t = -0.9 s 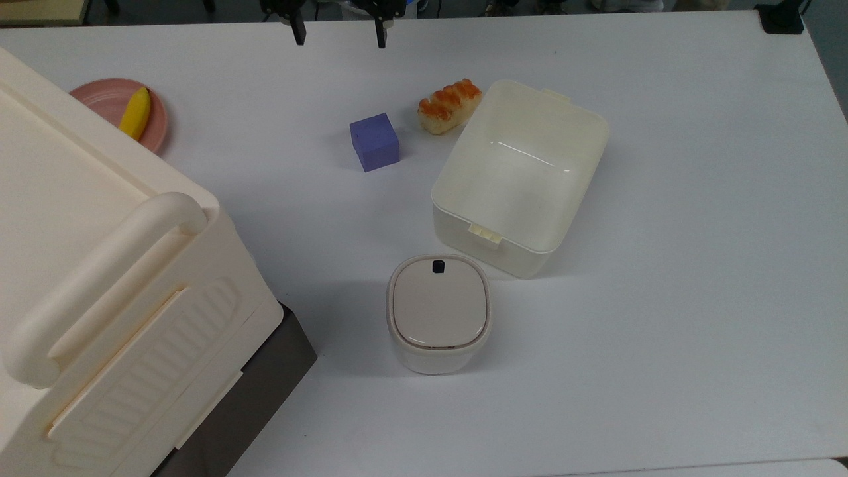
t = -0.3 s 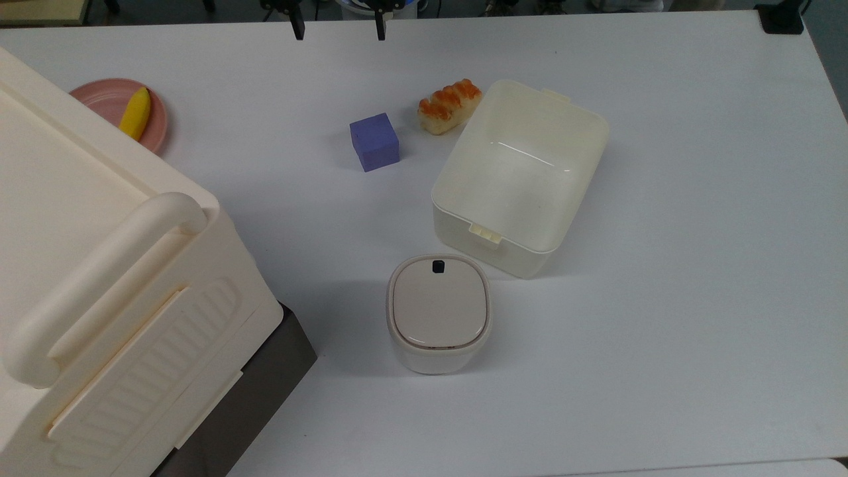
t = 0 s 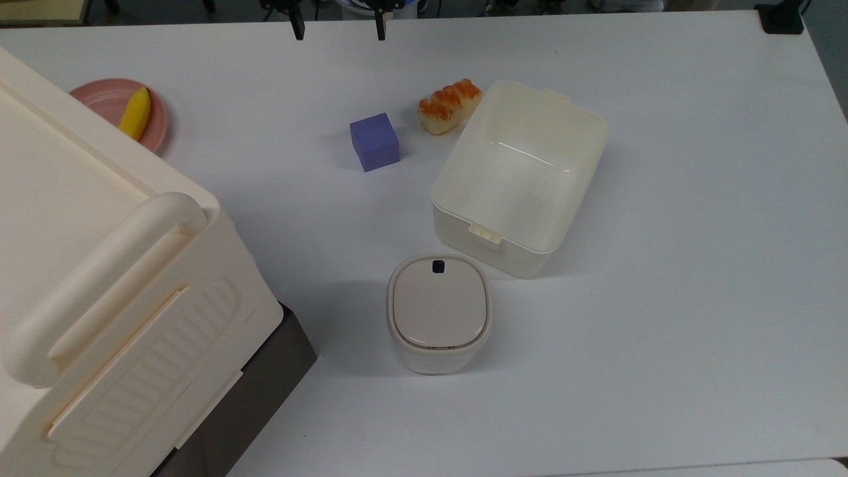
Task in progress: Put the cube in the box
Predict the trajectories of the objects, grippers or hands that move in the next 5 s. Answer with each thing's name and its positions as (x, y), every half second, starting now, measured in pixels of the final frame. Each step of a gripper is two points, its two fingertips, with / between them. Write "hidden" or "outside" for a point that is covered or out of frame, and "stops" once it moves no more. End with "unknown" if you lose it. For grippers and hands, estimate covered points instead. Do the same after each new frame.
purple cube: (375, 142) (375, 142) (375, 142) (375, 142) (375, 142) (376, 143) (376, 144) (370, 146) (382, 141) (474, 127) (503, 155)
gripper: (305, 35)/(378, 34) (308, 43)/(380, 43) (309, 74)/(372, 72) (324, 99)/(380, 84) (359, 145)/(409, 126) (358, 152)/(404, 134) (365, 152)/(394, 140) (360, 154)/(391, 144) (353, 139)/(392, 133) (461, 125)/(496, 114) (477, 125)/(525, 107)

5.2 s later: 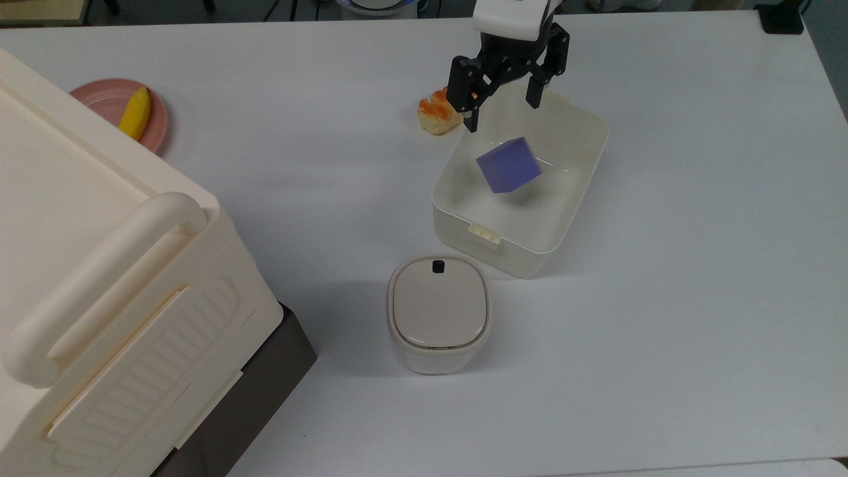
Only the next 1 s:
purple cube: (509, 166) (544, 183) (545, 183)
gripper: (473, 124)/(530, 103) (460, 119)/(521, 102) (313, 47)/(388, 54)

